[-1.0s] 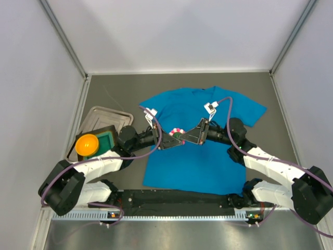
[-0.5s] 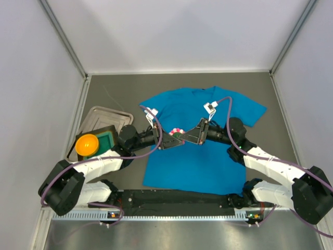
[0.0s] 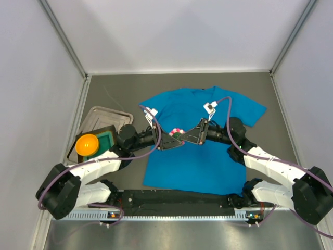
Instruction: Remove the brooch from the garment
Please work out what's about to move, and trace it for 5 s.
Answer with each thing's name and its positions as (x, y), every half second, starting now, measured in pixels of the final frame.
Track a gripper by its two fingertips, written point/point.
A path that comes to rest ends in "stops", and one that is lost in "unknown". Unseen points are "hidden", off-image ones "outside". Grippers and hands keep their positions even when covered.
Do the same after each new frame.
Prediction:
pink flower brooch: (177, 136) (179, 132) (170, 139) (162, 141) (156, 139) (155, 136) (153, 137) (150, 134) (150, 133) (150, 132) (147, 134)
robot's left gripper: (181, 142)/(183, 143) (159, 140)/(163, 139) (159, 136)/(162, 128) (154, 140)/(158, 130) (153, 140)/(156, 134) (152, 135)/(152, 135) (145, 133)/(145, 133) (145, 134)/(145, 134) (145, 133)/(145, 133) (145, 133)/(145, 133) (125, 136)/(132, 129)
robot's right gripper: (179, 136)/(179, 136) (183, 132)/(184, 131) (173, 143)/(173, 142) (165, 142)/(166, 141) (160, 141)/(160, 139) (163, 145)/(166, 138) (159, 143)/(166, 143) (155, 135)/(158, 139) (155, 132)/(157, 135) (154, 134)/(154, 134) (152, 133)/(152, 133)

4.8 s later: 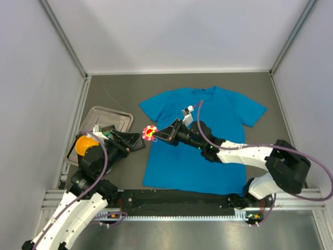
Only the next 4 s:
pink flower brooch: (150, 133) (142, 137) (137, 141) (135, 142) (135, 142) (136, 142) (138, 142) (140, 142) (141, 143)
robot's left gripper: (137, 140)/(141, 133) (116, 133)/(125, 128) (121, 133)/(132, 129) (124, 133)/(134, 129) (124, 133)/(135, 129) (125, 134)/(136, 131) (127, 133)/(137, 130) (127, 134)/(138, 131) (130, 132)/(142, 129)
robot's right gripper: (153, 134)/(153, 134) (143, 139)/(143, 139) (139, 141)/(139, 141) (136, 141)/(137, 141) (137, 142)/(137, 142) (136, 142)/(139, 142) (137, 142)/(143, 142) (144, 143)/(151, 143) (184, 140)/(195, 138)

